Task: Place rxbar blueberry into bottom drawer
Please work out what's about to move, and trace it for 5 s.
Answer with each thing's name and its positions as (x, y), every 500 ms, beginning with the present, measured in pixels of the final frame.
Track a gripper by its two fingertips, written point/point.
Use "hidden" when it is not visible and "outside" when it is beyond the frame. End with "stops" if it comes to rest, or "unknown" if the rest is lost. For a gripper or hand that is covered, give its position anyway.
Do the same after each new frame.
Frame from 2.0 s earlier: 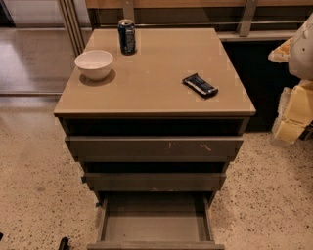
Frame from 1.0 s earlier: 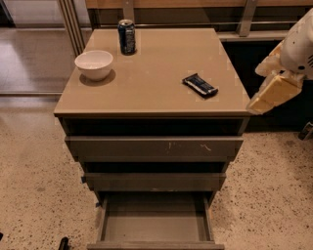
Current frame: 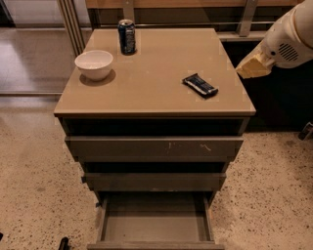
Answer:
robot gripper with yellow fingers: (236, 70)/(245, 63) (229, 70)/(239, 62) (213, 68)/(227, 58) (214, 63)/(227, 53) (214, 68)/(227, 58) (210, 75)/(224, 65) (199, 85)/(216, 73) (188, 95)/(208, 78) (183, 100)/(204, 82) (182, 98)/(203, 80) (180, 97)/(202, 79)

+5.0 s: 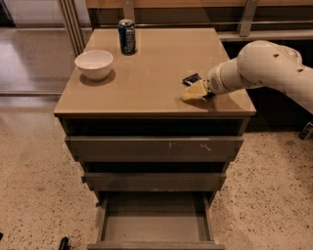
dark blue rxbar blueberry: (200, 86) (201, 85) (203, 83) (200, 82) (200, 84) (204, 90) (216, 100) (215, 105) (215, 125) (211, 154) (201, 173)
robot gripper with yellow fingers: (180, 97)/(202, 79) (185, 94)/(202, 78) (196, 86)/(202, 78) (192, 85)/(200, 76) (193, 88)/(200, 79) (197, 93)/(204, 85) (209, 103)/(215, 96) (208, 111)/(214, 98) (209, 132)/(217, 116) (205, 161)/(211, 145) (198, 180)/(202, 165)

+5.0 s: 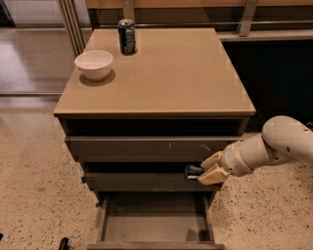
dark blue rxbar blueberry: (201, 173) (199, 177) (191, 187) (181, 198) (179, 205) (177, 210) (174, 216) (173, 218) (170, 218) (167, 219) (166, 220)
robot gripper with yellow fingers: (198, 180)/(202, 165) (195, 183)/(199, 168) (188, 194)/(191, 179) (178, 205)/(180, 190) (177, 211)/(178, 197) (175, 216)/(177, 201) (173, 223)/(174, 208) (171, 224)/(172, 209) (168, 225)/(169, 210) (165, 225)/(166, 210) (164, 226)/(165, 212)

